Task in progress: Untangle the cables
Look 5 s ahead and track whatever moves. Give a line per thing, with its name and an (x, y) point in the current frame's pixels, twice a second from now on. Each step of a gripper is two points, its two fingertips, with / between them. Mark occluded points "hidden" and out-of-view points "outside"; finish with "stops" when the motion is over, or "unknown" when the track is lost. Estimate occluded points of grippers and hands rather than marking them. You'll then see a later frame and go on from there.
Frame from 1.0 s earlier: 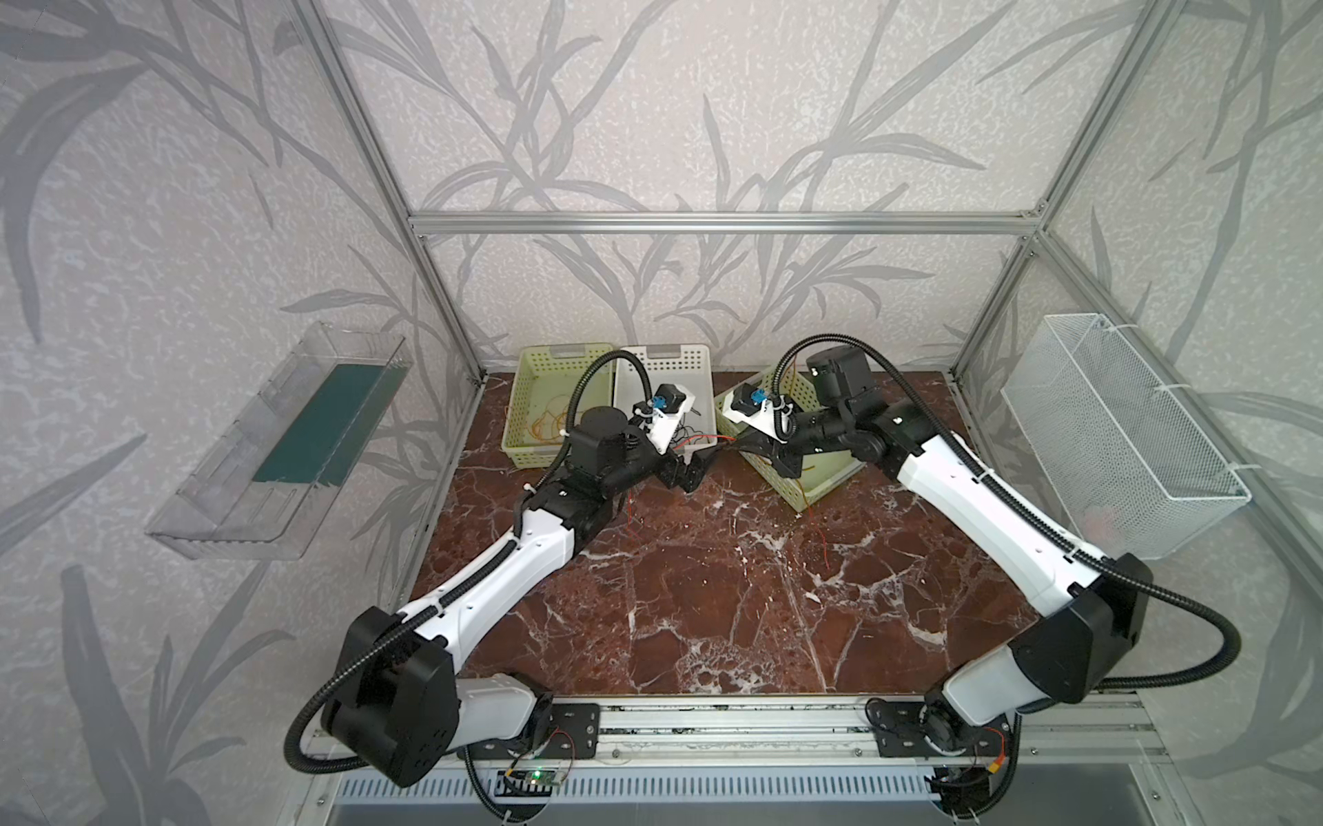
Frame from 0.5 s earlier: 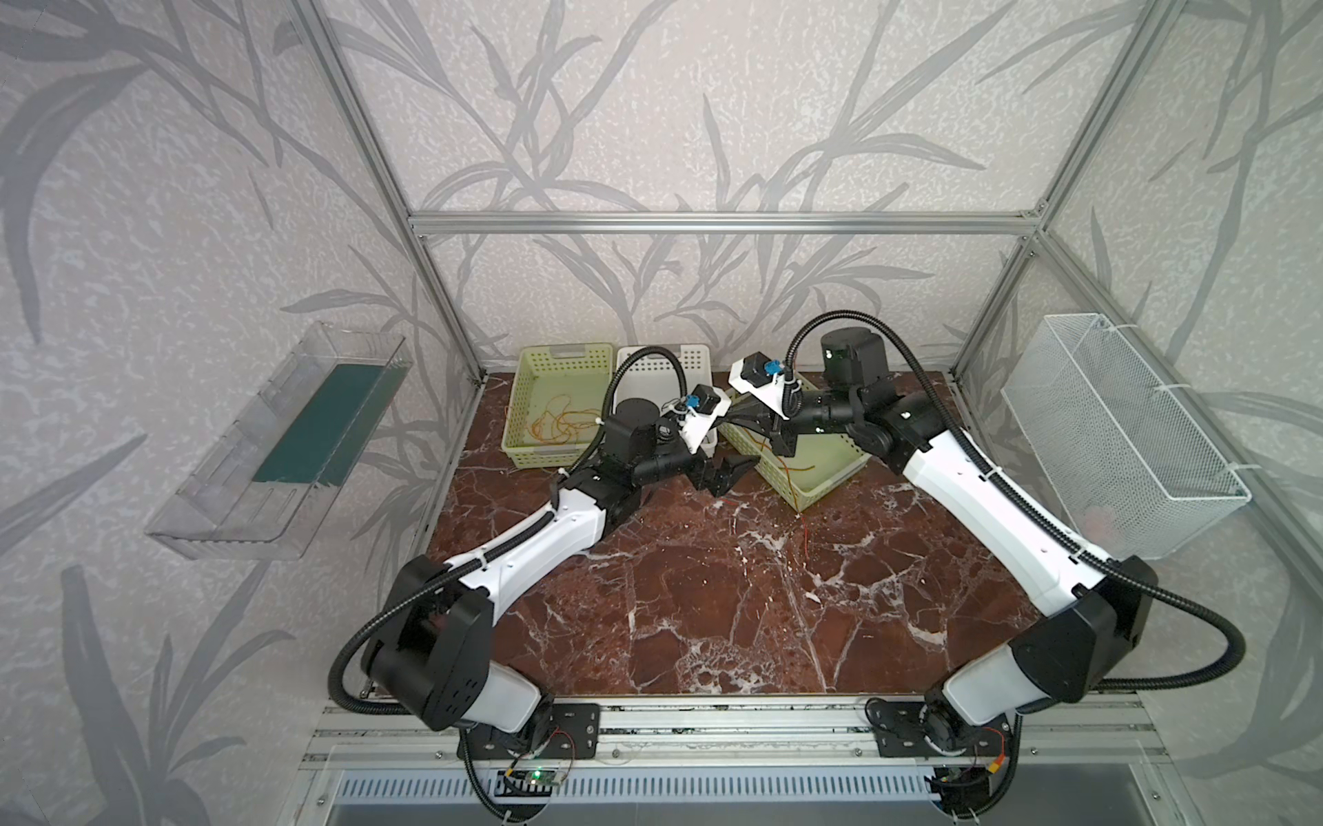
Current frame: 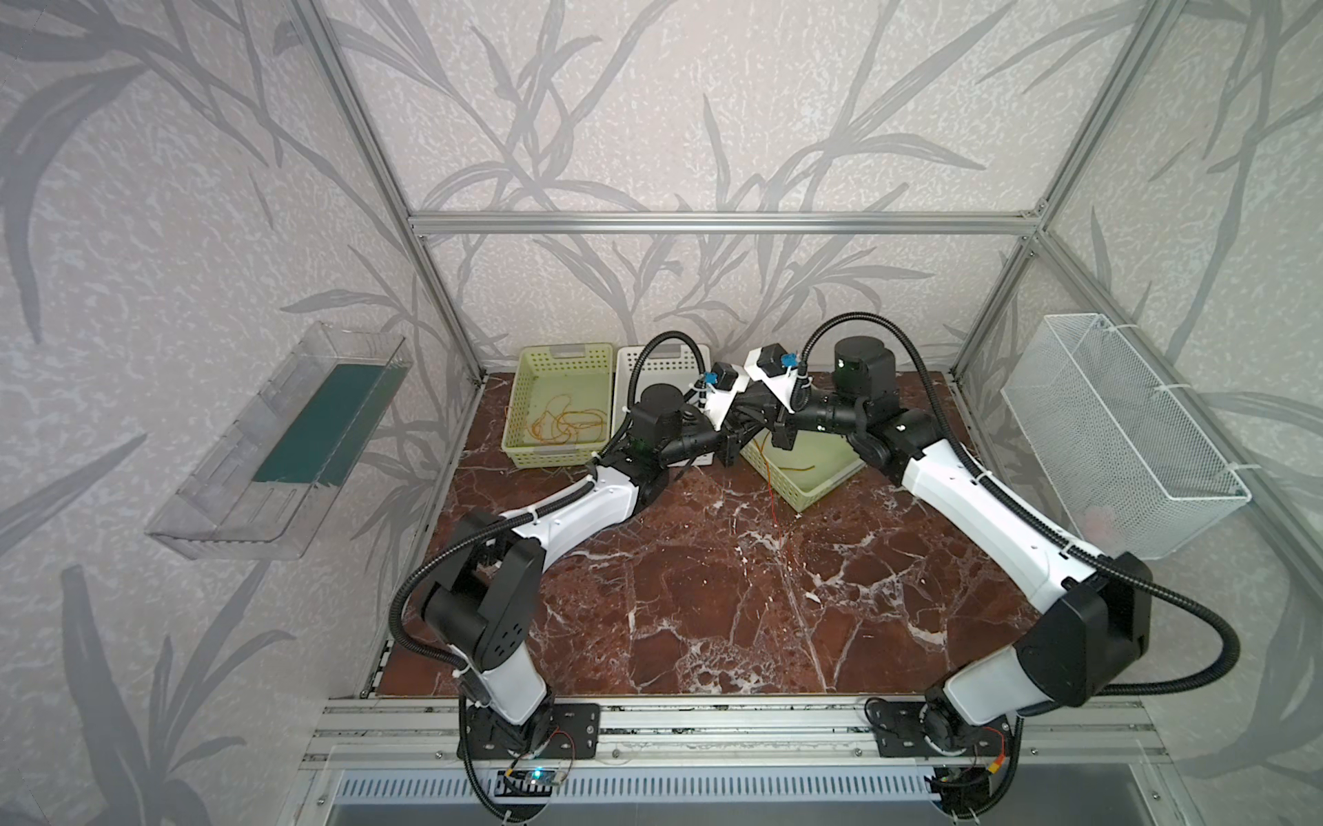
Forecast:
red cable: (779, 450) (786, 425) (790, 414) (791, 422) stops
robot's left gripper: (770, 416)/(772, 419) (796, 346)/(796, 347) (817, 312)/(818, 312) (828, 340)/(829, 340) (776, 345)/(777, 345) (772, 328)/(773, 328) (815, 387)/(816, 388) (776, 424)/(814, 440) (780, 427)/(816, 452) (790, 439)/(825, 460) (735, 389)/(774, 403)
robot's right gripper: (728, 403)/(729, 401) (792, 398)/(821, 369) (826, 423)/(862, 399) (828, 425)/(861, 406) (829, 423)/(859, 406) (829, 424)/(858, 408) (830, 425)/(860, 409) (833, 429)/(866, 419) (825, 425)/(856, 419) (824, 439)/(852, 436) (777, 457)/(799, 440)

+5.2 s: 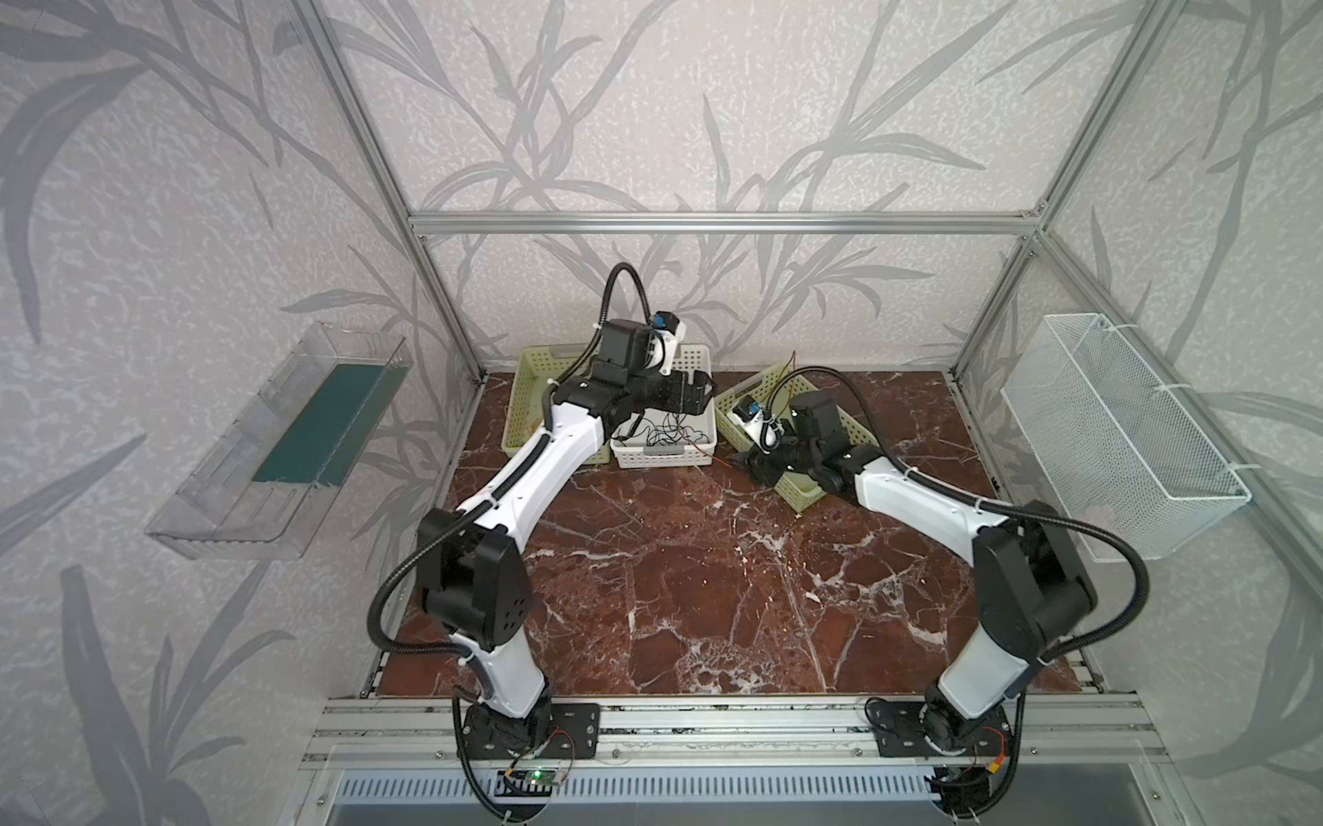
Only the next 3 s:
robot's left gripper: (675, 380)/(718, 389) (619, 399)/(665, 403) (613, 401)/(660, 405) (613, 396)/(659, 401) (589, 422)/(638, 425) (521, 480)/(574, 475) (528, 494)/(578, 491)
robot's right gripper: (730, 459)/(748, 435) (706, 468)/(720, 445) (731, 451)/(732, 449) (782, 414)/(784, 413) (765, 448)/(801, 427) (807, 460)/(851, 441) (833, 510)/(878, 496)

